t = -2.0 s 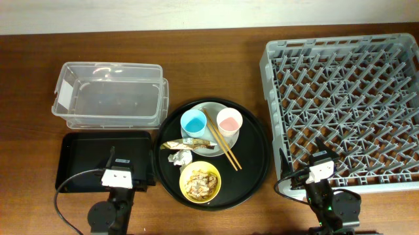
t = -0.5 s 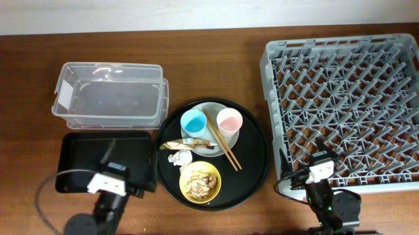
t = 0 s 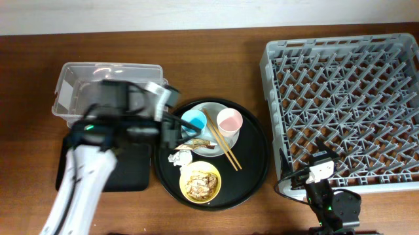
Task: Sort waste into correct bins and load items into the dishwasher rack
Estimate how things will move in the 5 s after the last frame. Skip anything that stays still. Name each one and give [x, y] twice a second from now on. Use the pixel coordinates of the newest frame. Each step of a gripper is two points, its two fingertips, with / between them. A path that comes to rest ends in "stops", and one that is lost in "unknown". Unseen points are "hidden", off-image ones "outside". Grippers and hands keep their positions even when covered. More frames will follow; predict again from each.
yellow bowl: [200, 182] [200, 182] [200, 182] [198, 183] [196, 182] [193, 180] [145, 155] [103, 138] [93, 138] [93, 135] [125, 146]
food scraps: [200, 185] [200, 185] [200, 185] [199, 186] [197, 184] [194, 183] [146, 159] [104, 155] [96, 170] stops
robot's left gripper: [185, 118]/[196, 127] [228, 167]/[241, 170] [220, 167]/[227, 168] [213, 169]/[221, 169] [214, 179]/[219, 179] [215, 179]/[215, 179] [175, 139]/[175, 139] [107, 121]/[107, 121] [89, 139]/[89, 139] stops

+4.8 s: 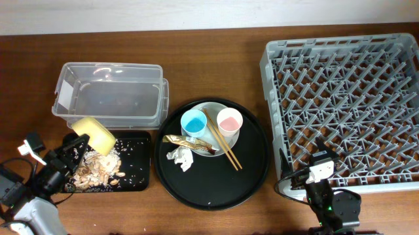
yellow bowl: [94, 135] [171, 162] [215, 181] [213, 186] stops
crumpled white tissue: [181, 157] [181, 157] [181, 157] [181, 157] [181, 157] [181, 157] hidden hidden [147, 101] stops
robot's left gripper: [88, 137]/[88, 137] [144, 114]/[144, 114] [229, 193]/[229, 193] [217, 177]/[230, 183] [176, 156]/[194, 158] [175, 162]/[193, 165] [183, 161]/[183, 161] [158, 135]/[158, 135] [122, 97]/[133, 92] [141, 106]/[142, 105] [188, 147]/[197, 143]

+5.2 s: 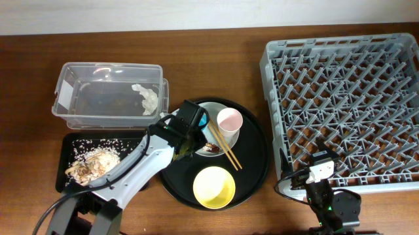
gold foil wrapper: [193, 140] [194, 140] hidden hidden [93, 93] hidden [117, 104] [117, 104] hidden hidden [117, 104]
blue cup: [195, 123] [196, 121] [194, 117] [196, 117] [197, 116] [197, 116] [197, 116] [195, 123] [209, 97] [214, 106] [240, 133]
robot's left gripper: [190, 146]/[199, 140] [190, 142]/[198, 137] [200, 148]/[208, 144] [200, 141]/[200, 141] [111, 86]/[113, 84] [125, 87]/[135, 81] [180, 118]/[190, 117] [187, 124]/[187, 124] [197, 99]/[197, 99] [204, 105]/[204, 105] [235, 128]/[235, 128]
robot's right gripper: [281, 149]/[315, 139] [281, 149]/[315, 139] [281, 149]/[315, 139] [281, 149]/[315, 139] [281, 149]/[315, 139] [281, 149]/[315, 139] [281, 149]/[315, 139] [281, 149]/[315, 139] [277, 148]/[312, 133] [268, 170]/[288, 142] [256, 153]/[263, 129]

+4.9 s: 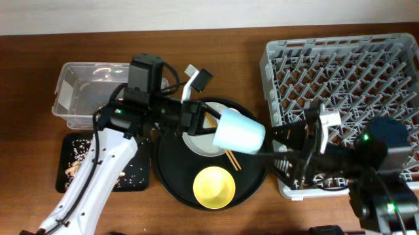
blue cup: [239, 133] [242, 136] [240, 129] [264, 118] [300, 123] [301, 133] [297, 141] stops
pink cup: [229, 121] [229, 121] [229, 121] [229, 121] [229, 121] [229, 121] [229, 121] [230, 118] [235, 103] [219, 91] [239, 114]
robot's left gripper: [231, 125]/[231, 125] [237, 130]/[237, 130] [237, 127]/[236, 129] [182, 91]/[194, 91] [161, 111]/[185, 106] [161, 111]/[184, 106] [161, 111]/[185, 106] [213, 115]/[229, 116] [221, 120]/[222, 121] [209, 87]/[209, 87] [229, 107]/[229, 107]
robot's right gripper: [258, 155]/[266, 131] [248, 154]/[248, 132] [245, 145]/[248, 131] [266, 130]/[281, 130] [298, 125]/[316, 126] [297, 133]/[314, 133] [293, 135]/[319, 135] [296, 135]/[328, 134] [296, 135]/[328, 134] [252, 125]/[271, 108] [242, 140]/[242, 111]

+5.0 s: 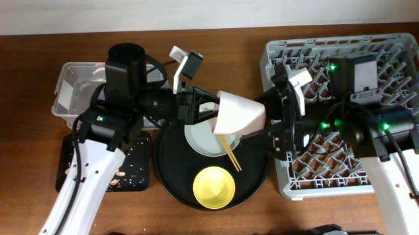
pink cup: [239, 114] [238, 114] [236, 105] [238, 89] [279, 79] hidden [287, 90] stops
robot's left gripper: [229, 107]/[229, 107] [230, 110]/[230, 110] [228, 111]/[230, 114] [192, 103]/[211, 105] [180, 107]/[202, 109] [179, 110]/[201, 111] [178, 110]/[201, 111] [151, 106]/[174, 102] [101, 122]/[134, 107] [97, 123]/[130, 107] [97, 123]/[130, 107]
robot's right gripper: [242, 140]/[242, 111] [239, 130]/[240, 112] [238, 121]/[240, 103] [240, 104]/[248, 90] [285, 89]/[305, 88] [290, 89]/[308, 88] [283, 88]/[309, 88] [240, 125]/[255, 118] [191, 205]/[204, 190] [193, 204]/[203, 194] [197, 200]/[202, 196]

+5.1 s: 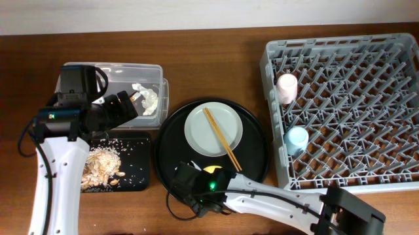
yellow bowl: [213, 186] [206, 172] [276, 59] [322, 62] [326, 76] stops
wooden chopstick: [224, 139] [225, 140] [225, 140] [225, 140] [225, 140] [225, 140] [225, 140] [230, 138] [258, 129] [286, 121] [309, 114]
robot's right gripper: [197, 201]/[203, 195] [190, 186]/[190, 186] [299, 38]/[299, 38] [331, 57]/[330, 57] [368, 75]/[368, 83] [243, 113]/[255, 106] [224, 136]/[229, 132] [225, 143]/[227, 141] [239, 113]/[239, 113] [310, 102]/[311, 102] [308, 102]/[316, 102]

